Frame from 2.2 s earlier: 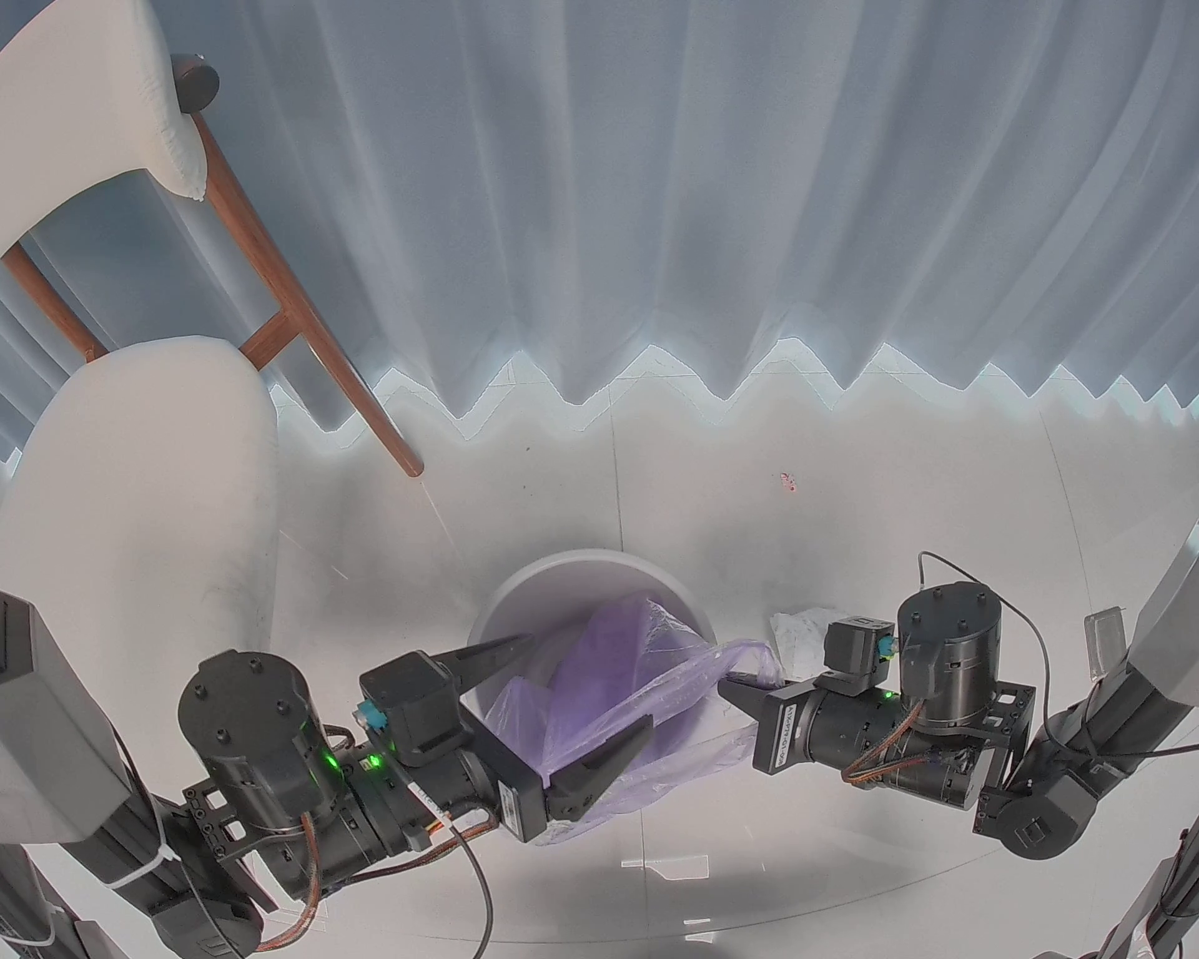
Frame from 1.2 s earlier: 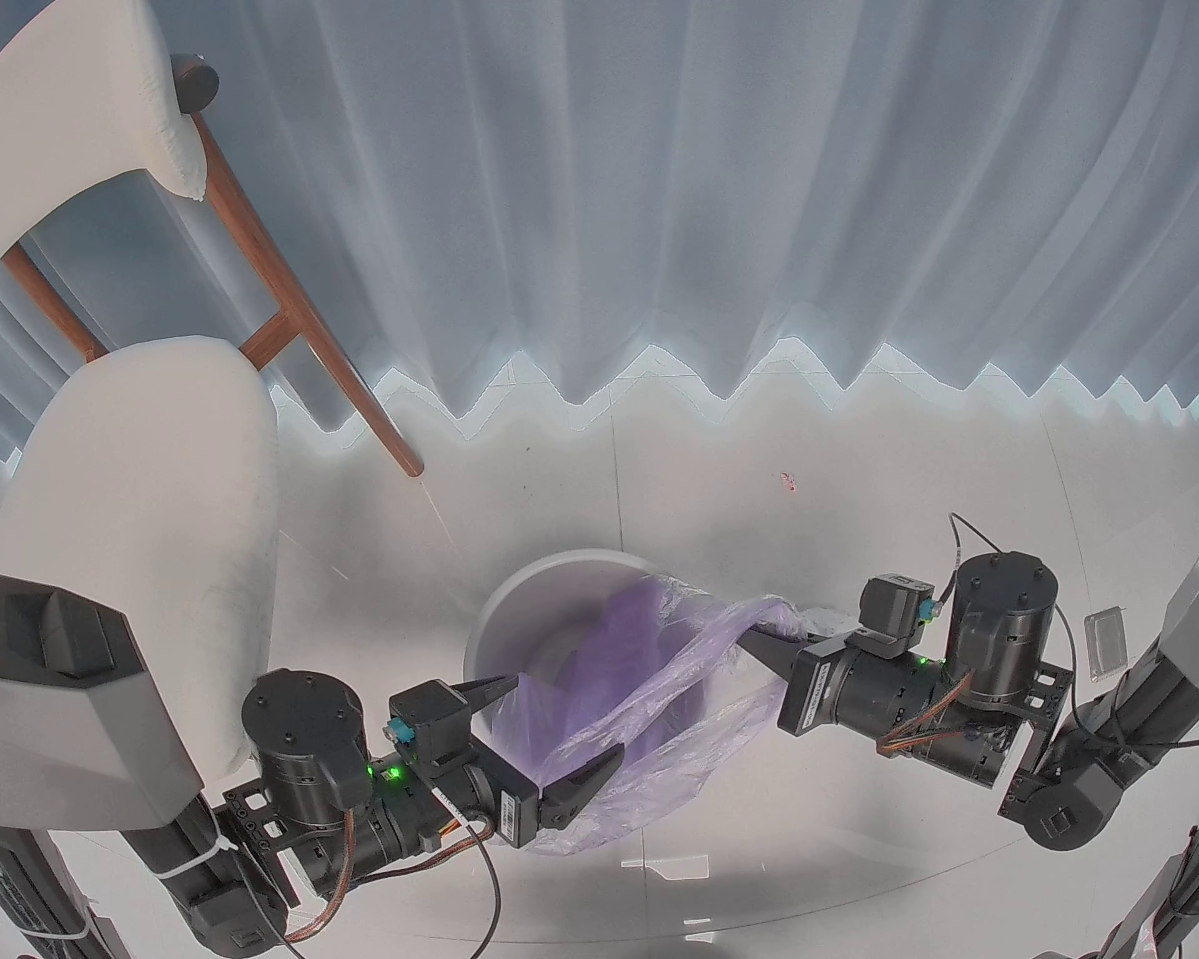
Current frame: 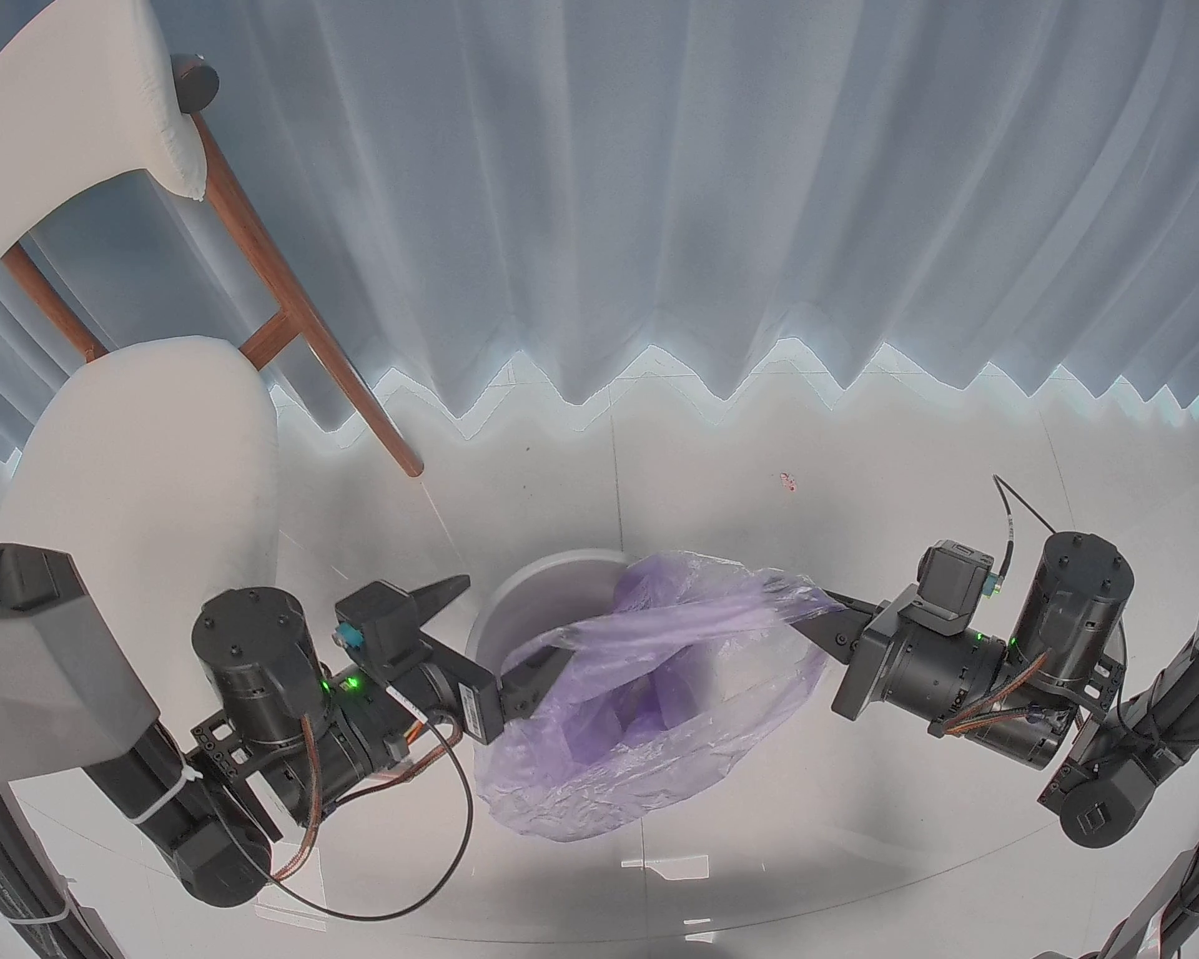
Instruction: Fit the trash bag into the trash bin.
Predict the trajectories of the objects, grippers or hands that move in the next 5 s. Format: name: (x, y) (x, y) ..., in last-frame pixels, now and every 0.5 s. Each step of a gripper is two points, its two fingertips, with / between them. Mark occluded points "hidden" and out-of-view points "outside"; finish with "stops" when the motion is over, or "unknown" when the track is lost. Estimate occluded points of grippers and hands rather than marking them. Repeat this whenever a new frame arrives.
purple trash bag: (646, 695) (648, 703) (658, 720) (671, 702) (679, 684) (665, 686) (658, 681) (650, 675) (623, 674) (628, 663) (634, 659)
robot's left gripper: (467, 582)/(571, 630) (491, 631)/(593, 696) (492, 727)/(583, 800) (492, 734)/(580, 799) (498, 699)/(588, 759) (495, 643)/(589, 700) (514, 633)/(579, 672) (542, 615)/(547, 617) (570, 589)/(574, 591) (556, 600)/(560, 601) (550, 609)/(555, 609)
robot's right gripper: (766, 602)/(770, 600) (766, 606)/(770, 604) (764, 607)/(768, 605) (774, 587)/(778, 585) (777, 586)/(780, 584) (764, 612)/(767, 610) (757, 620)/(761, 618) (752, 606)/(756, 604) (725, 599)/(728, 599) (747, 577)/(750, 578) (756, 589)/(759, 589)

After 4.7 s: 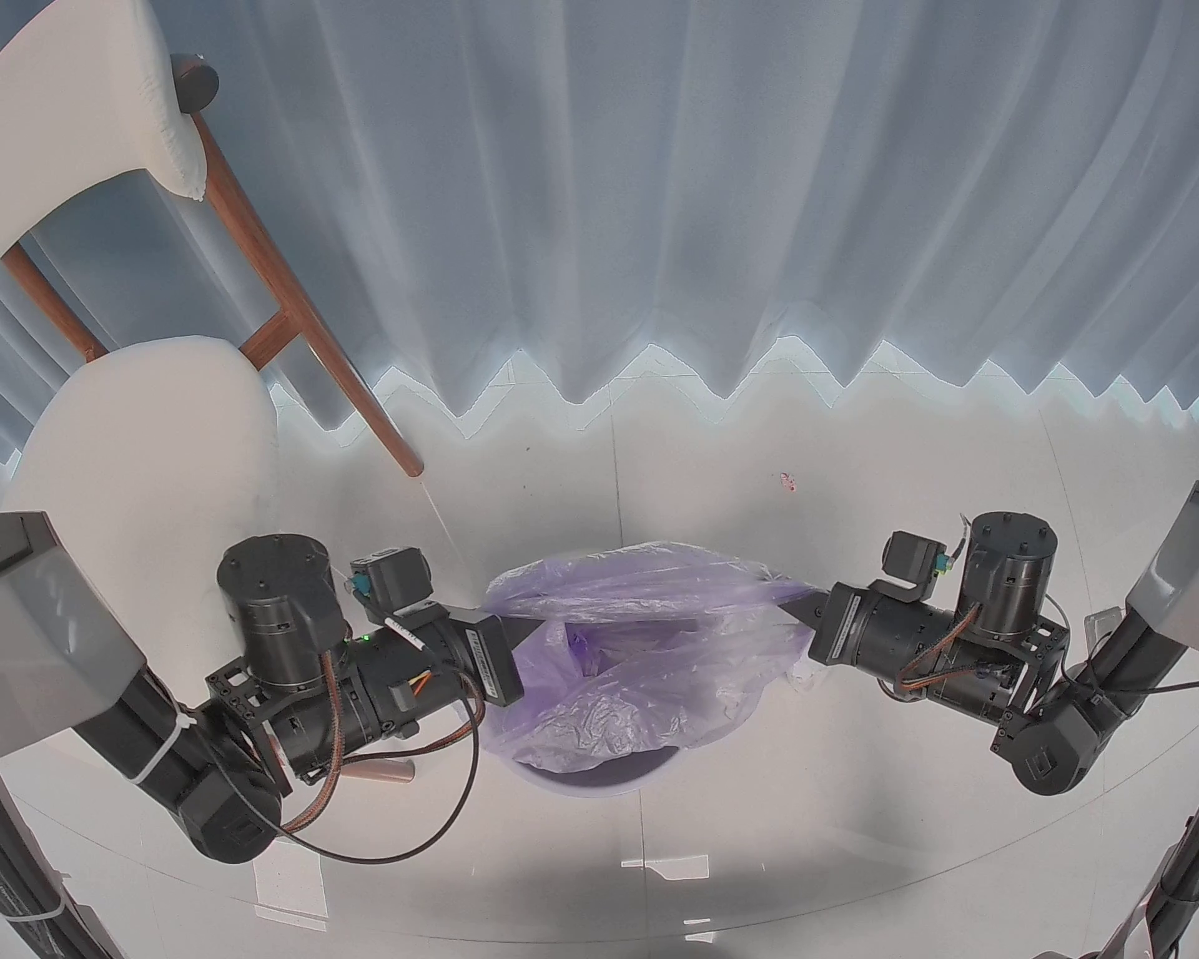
purple trash bag: (639, 656) (631, 661) (623, 666) (616, 666) (612, 659) (613, 652) (617, 645) stops
white chair with wooden legs: (156, 408) (156, 408) (156, 408) (153, 416) (147, 435) stops
robot's left gripper: (553, 597)/(557, 598) (526, 614)/(531, 614) (502, 601)/(507, 601) (486, 643)/(491, 643) (486, 603)/(491, 604) (489, 607)/(493, 608) (483, 598)/(488, 598) (486, 601)/(490, 601) (488, 602)/(493, 602) (491, 603)/(496, 603) (498, 609)/(503, 610)
robot's right gripper: (760, 594)/(763, 594) (750, 588)/(754, 587) (745, 589)/(748, 589) (742, 595)/(746, 594) (743, 587)/(747, 587) (745, 557)/(748, 558) (751, 547)/(755, 548) (726, 515)/(766, 549) (750, 504)/(769, 553) (715, 587)/(766, 654) (652, 618)/(714, 707)

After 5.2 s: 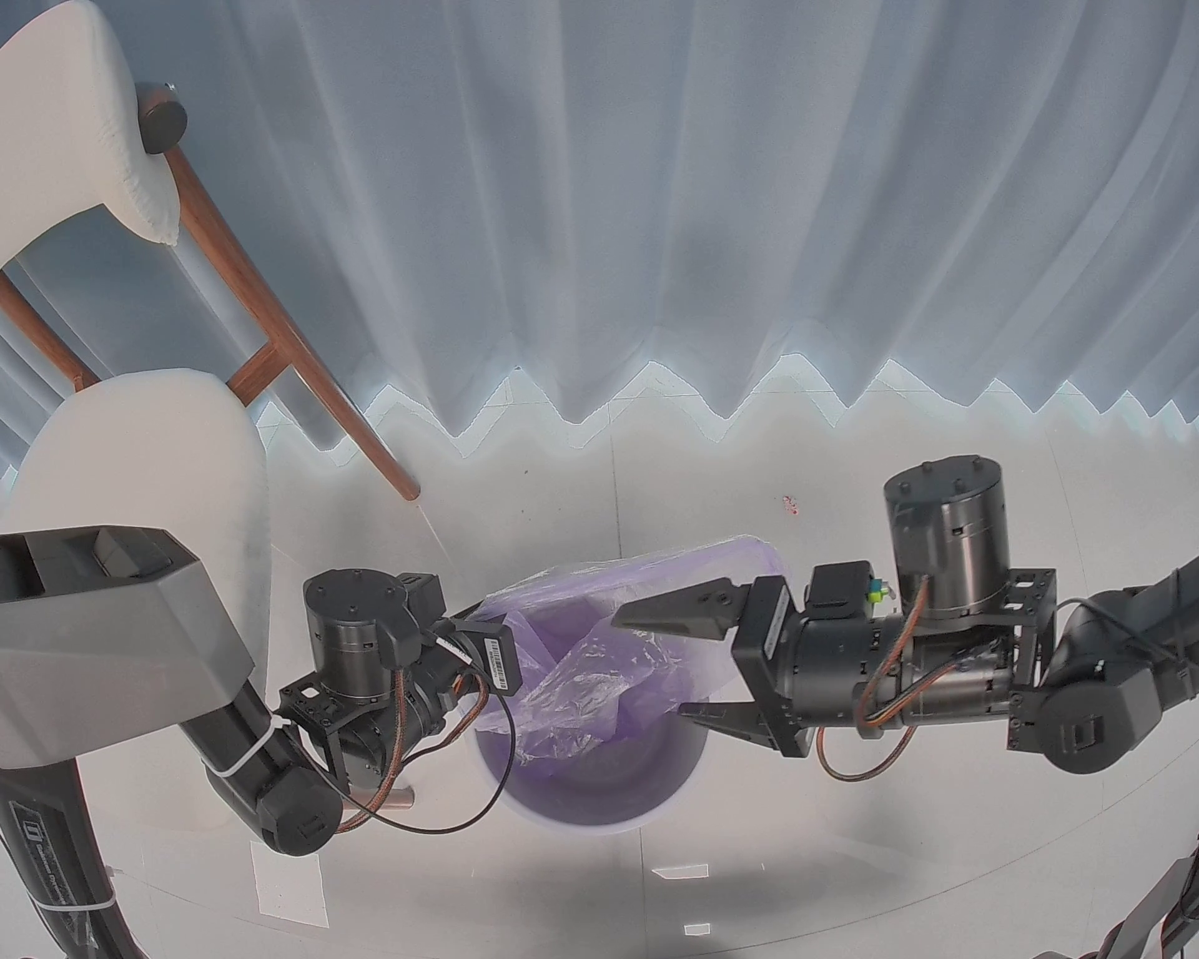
purple trash bag: (622, 644) (622, 644) (620, 641) (618, 636) (616, 631) (626, 683) (640, 686) (646, 661) (646, 638) (633, 665) (628, 691)
white chair with wooden legs: (146, 438) (146, 438) (146, 438) (146, 438) (146, 438) (146, 438) (146, 438) (155, 410) (169, 362) (172, 352) (172, 352)
robot's left gripper: (497, 605)/(502, 606) (495, 605)/(501, 606) (494, 605)/(499, 605) (463, 598)/(468, 598) (403, 593)/(408, 593) (400, 654)/(405, 656) (459, 636)/(464, 638) (467, 647)/(472, 648) (470, 624)/(475, 625) (442, 651)/(446, 652) (439, 675)/(443, 676)
robot's right gripper: (617, 632)/(683, 721) (556, 644)/(623, 730) (597, 679)/(609, 697) (681, 746)/(685, 749) (767, 744)/(771, 747) (790, 828)/(794, 829) (765, 803)/(769, 804) (759, 782)/(763, 784) (772, 751)/(776, 753) (772, 796)/(777, 797) (760, 793)/(765, 794)

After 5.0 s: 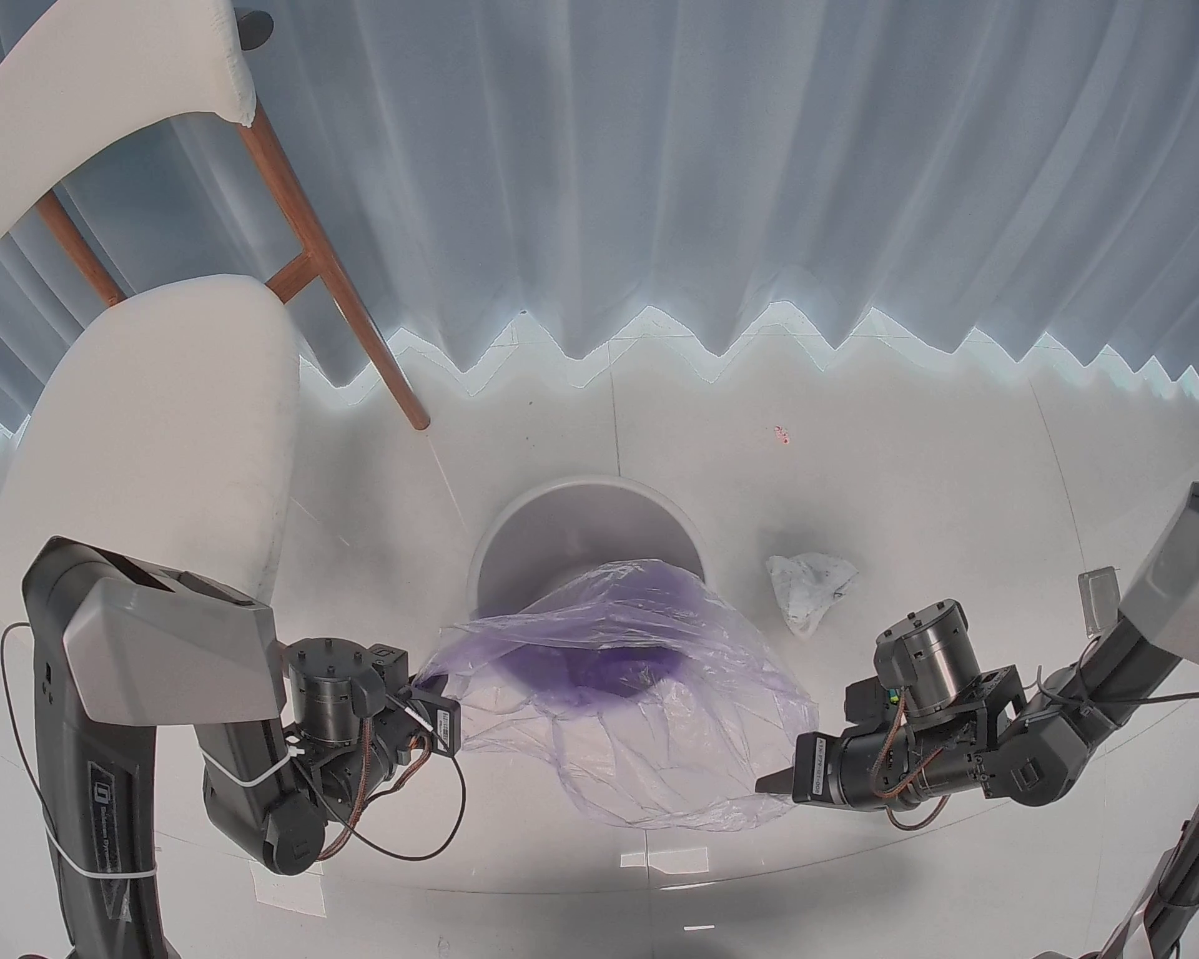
purple trash bag: (628, 691) (620, 684) (609, 653) (604, 629) (604, 622) (606, 623) (611, 620) (620, 610) stops
robot's left gripper: (439, 675)/(443, 676) (437, 664)/(441, 665) (428, 642)/(432, 643) (423, 628)/(428, 628) (427, 623)/(431, 624) (428, 627)/(433, 628) (383, 614)/(469, 623) (351, 571)/(449, 587) (374, 571)/(473, 603) (386, 597)/(484, 635) (386, 622)/(482, 665)
robot's right gripper: (760, 793)/(765, 794) (765, 753)/(769, 754) (755, 682)/(758, 684) (746, 659)/(749, 661) (740, 662)/(766, 672) (728, 664)/(791, 682) (728, 660)/(791, 677) (724, 688)/(790, 695) (712, 691)/(780, 692) (722, 685)/(791, 684) (718, 685)/(788, 683)

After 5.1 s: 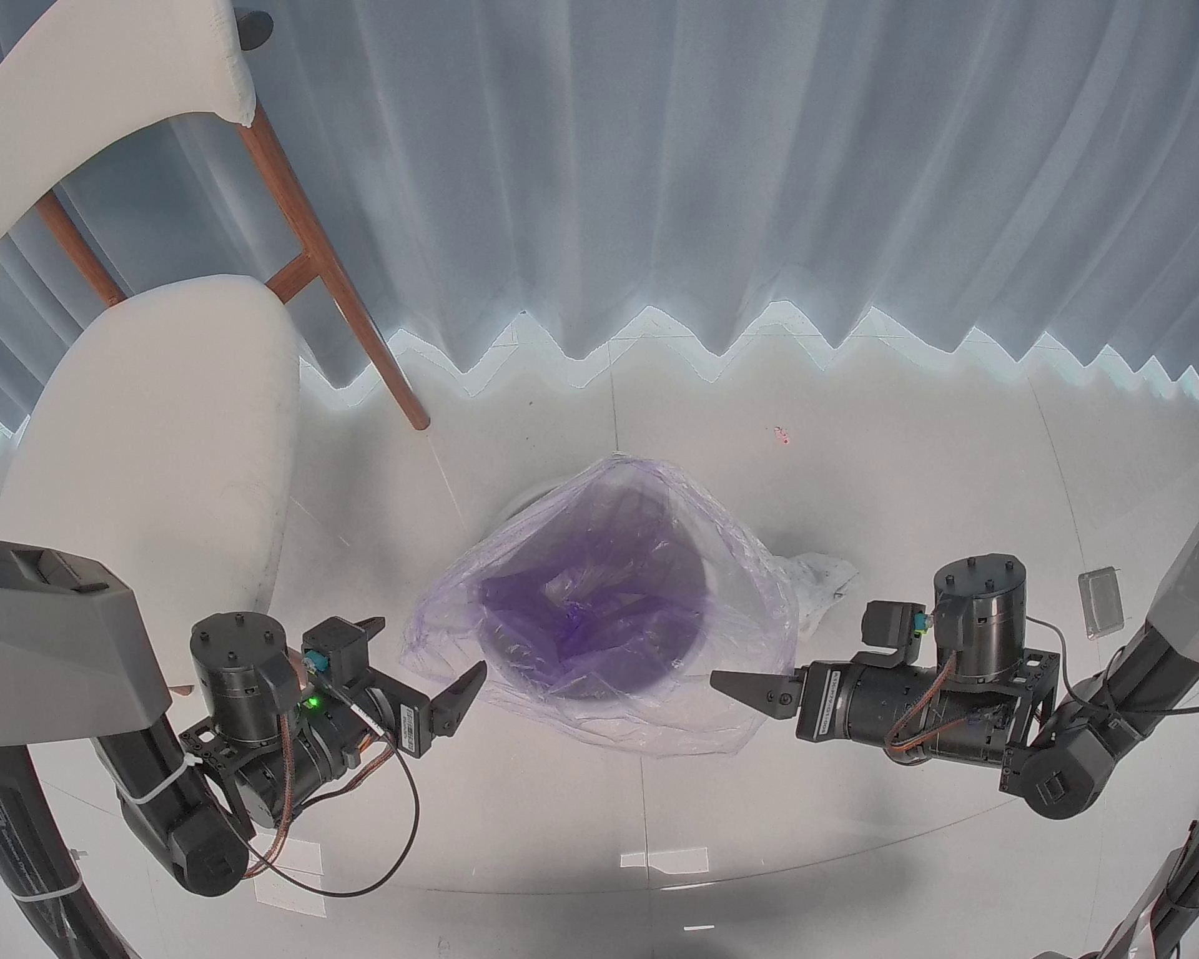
purple trash bag: (613, 607) (613, 607) (622, 641) (621, 668) (618, 670) (616, 669) (616, 669) (618, 672) (624, 680) stops
white chair with wooden legs: (172, 352) (172, 352) (163, 380) (153, 419) stops
robot's left gripper: (384, 625)/(480, 668) (382, 619)/(478, 662) (378, 608)/(476, 650) (441, 610)/(548, 638) (470, 510)/(582, 529) (636, 538)/(716, 522) (649, 627)/(748, 683) (618, 563)/(724, 623) (567, 514)/(672, 569) (534, 556)/(634, 620) (523, 571)/(612, 650)
robot's right gripper: (716, 687)/(787, 684) (716, 681)/(787, 680) (712, 686)/(784, 684) (709, 664)/(782, 664) (707, 657)/(780, 657) (709, 655)/(782, 655) (710, 655)/(782, 655) (704, 657)/(777, 656) (731, 586)/(810, 573) (721, 594)/(801, 574) (709, 580)/(788, 560)

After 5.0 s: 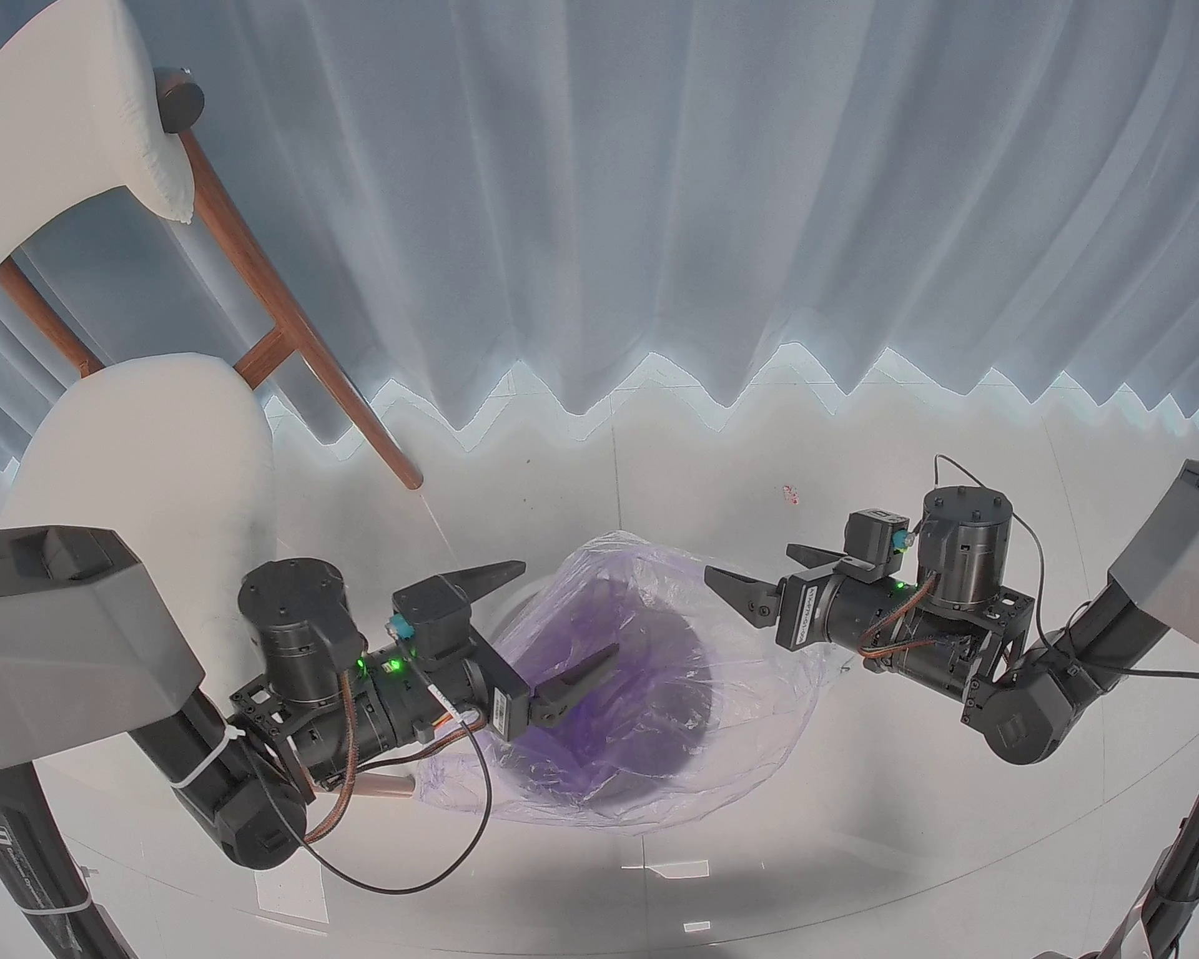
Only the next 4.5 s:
purple trash bag: (626, 684) (626, 684) (624, 684) (617, 676) (609, 667) (604, 655) (603, 650) (605, 647) stops
white chair with wooden legs: (152, 423) (152, 423) (152, 423) (152, 423) (152, 422) (152, 413) (164, 404) (164, 398) (141, 399) (146, 395)
robot's left gripper: (523, 571)/(612, 650) (506, 591)/(579, 675) (478, 580)/(549, 661) (513, 610)/(528, 626) (513, 573)/(516, 576) (496, 544)/(499, 547) (503, 548)/(507, 550) (510, 550)/(514, 552) (506, 547)/(510, 549) (504, 523)/(508, 525)
robot's right gripper: (709, 580)/(788, 560) (709, 576)/(785, 553) (704, 607)/(779, 578) (726, 598)/(742, 592) (747, 557)/(751, 555) (737, 515)/(740, 515) (733, 515)/(736, 515) (734, 513)/(737, 514) (733, 507)/(737, 508) (735, 496)/(738, 497)

